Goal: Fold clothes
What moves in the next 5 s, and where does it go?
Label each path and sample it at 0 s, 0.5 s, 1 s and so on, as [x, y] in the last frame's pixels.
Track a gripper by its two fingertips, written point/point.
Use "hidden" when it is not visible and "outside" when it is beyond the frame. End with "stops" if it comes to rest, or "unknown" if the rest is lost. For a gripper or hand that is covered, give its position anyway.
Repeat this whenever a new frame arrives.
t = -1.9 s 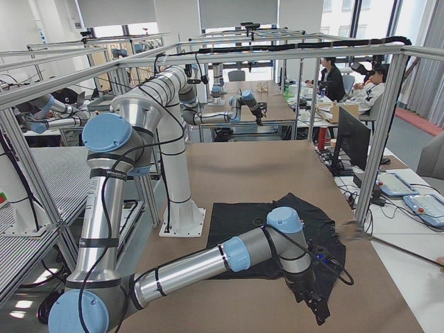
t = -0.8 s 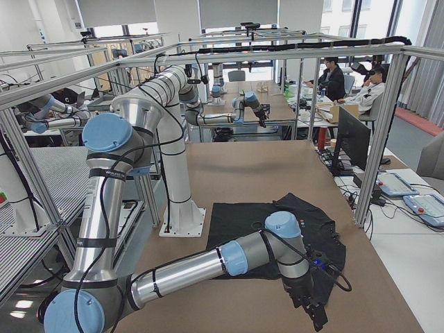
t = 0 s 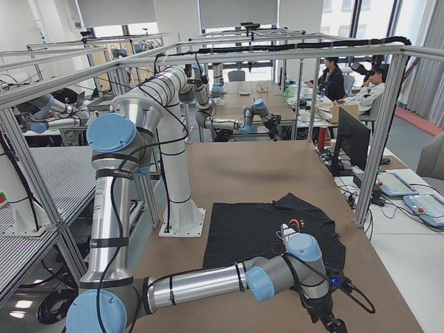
left gripper: [275, 142]/[277, 141] [281, 152]/[283, 151] [287, 160]/[289, 159] [290, 163]/[292, 163] [292, 165]/[294, 165] [292, 166]/[294, 166] [292, 166]/[294, 166] [292, 166]/[294, 166] [292, 167]/[294, 166] [292, 169]/[294, 168] [292, 172]/[294, 170]
right gripper: [338, 332]/[346, 332] [340, 324]/[347, 321] [340, 317]/[345, 311] [332, 312]/[336, 307] [327, 309]/[331, 305] [326, 311]/[330, 307] [324, 308]/[327, 305] [322, 283]/[324, 282] [321, 255]/[324, 253] [324, 251]/[326, 250] [327, 247]/[329, 246]

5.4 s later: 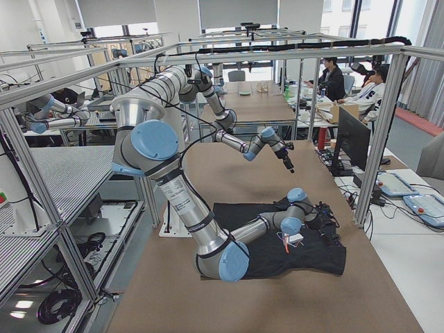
left gripper: [291, 173]/[294, 172] [290, 186]/[294, 184] [290, 193]/[293, 190] [290, 195]/[293, 192] [290, 194]/[293, 192] [290, 193]/[292, 192] [296, 198]/[298, 198] [304, 207]/[306, 206] [308, 211]/[310, 210] [308, 211]/[310, 209] [294, 199]/[297, 198]
right gripper: [329, 244]/[331, 243] [329, 246]/[331, 244] [329, 248]/[331, 245] [327, 249]/[331, 245] [326, 250]/[330, 246] [324, 251]/[328, 247] [323, 252]/[327, 249] [322, 254]/[326, 250] [321, 255]/[325, 251] [319, 255]/[323, 251] [301, 255]/[305, 252]

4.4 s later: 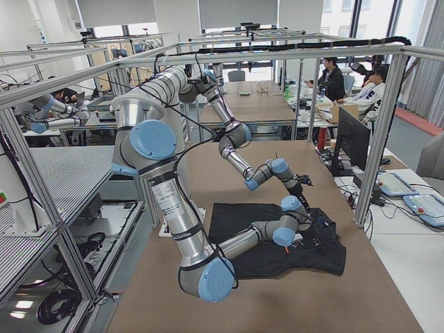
left gripper: [309, 212]/[312, 211] [296, 201]/[299, 199] [282, 190]/[286, 188] [269, 187]/[272, 185] [261, 186]/[264, 184] [259, 185]/[262, 183] [259, 185]/[262, 184] [259, 186]/[262, 184] [259, 186]/[262, 185] [259, 186]/[262, 185] [247, 188]/[249, 187]
right gripper: [321, 255]/[325, 251] [304, 255]/[308, 252] [286, 256]/[290, 252] [266, 272]/[270, 269] [247, 284]/[251, 282] [228, 287]/[232, 283] [216, 286]/[220, 283] [208, 283]/[211, 280] [203, 280]/[206, 278] stops

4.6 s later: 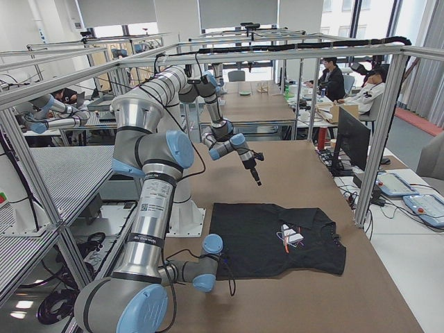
left gripper: [259, 186]/[262, 185] [245, 188]/[248, 187] [232, 191]/[235, 189] [220, 193]/[223, 192] [220, 198]/[223, 196] [219, 202]/[222, 199] [215, 203]/[218, 201] stops
right gripper: [203, 278]/[205, 277] [206, 278]/[208, 277] [209, 277]/[211, 276] [212, 277]/[214, 276] stops

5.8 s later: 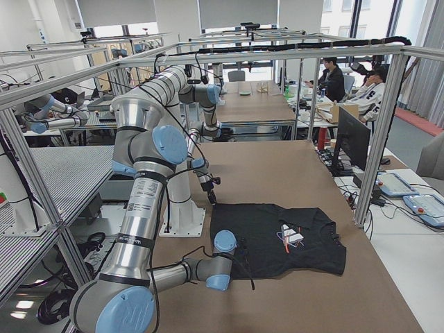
black printed T-shirt: [273, 240] [272, 239] [272, 237] [260, 232] [247, 225] [253, 226] [260, 227] [267, 228] [271, 228] [274, 228] [277, 228]
left gripper: [213, 205]/[216, 205] [215, 197]/[217, 197] [216, 189]/[218, 189] [210, 179]/[212, 178] [203, 168]/[205, 168] [218, 169]/[220, 168] [235, 170]/[237, 170] [251, 172]/[253, 171] [262, 174]/[264, 173] [274, 177]/[276, 176] [285, 180]/[287, 179]
right gripper: [213, 275]/[215, 274] [214, 273]/[216, 273] [215, 272]/[217, 271] [211, 264]/[213, 263] [206, 255]/[208, 254] [228, 251]/[230, 251] [252, 248]/[254, 248] [276, 246]/[278, 245] [287, 250]/[289, 249] [297, 253]/[299, 252] [308, 257]/[310, 256]

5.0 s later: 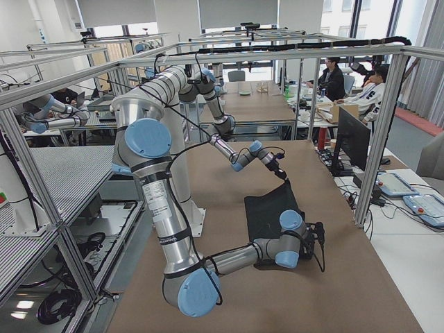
black printed T-shirt: [277, 228] [279, 227] [281, 226] [282, 228] [283, 230] [284, 232] [284, 232] [284, 232] [284, 232] [276, 230] [268, 228]
left gripper: [286, 180]/[288, 179] [288, 180]/[290, 179] [289, 180]/[292, 178] [290, 177]/[294, 176] [291, 175]/[296, 173] stops
right gripper: [309, 257]/[311, 256] [311, 254]/[313, 253] [312, 252]/[314, 251] [297, 254]/[301, 253] [283, 257]/[288, 255] [269, 259]/[274, 257] [264, 261]/[268, 259] [259, 263]/[263, 261] [253, 264]/[256, 262] [241, 253]/[244, 251] [229, 242]/[231, 241]

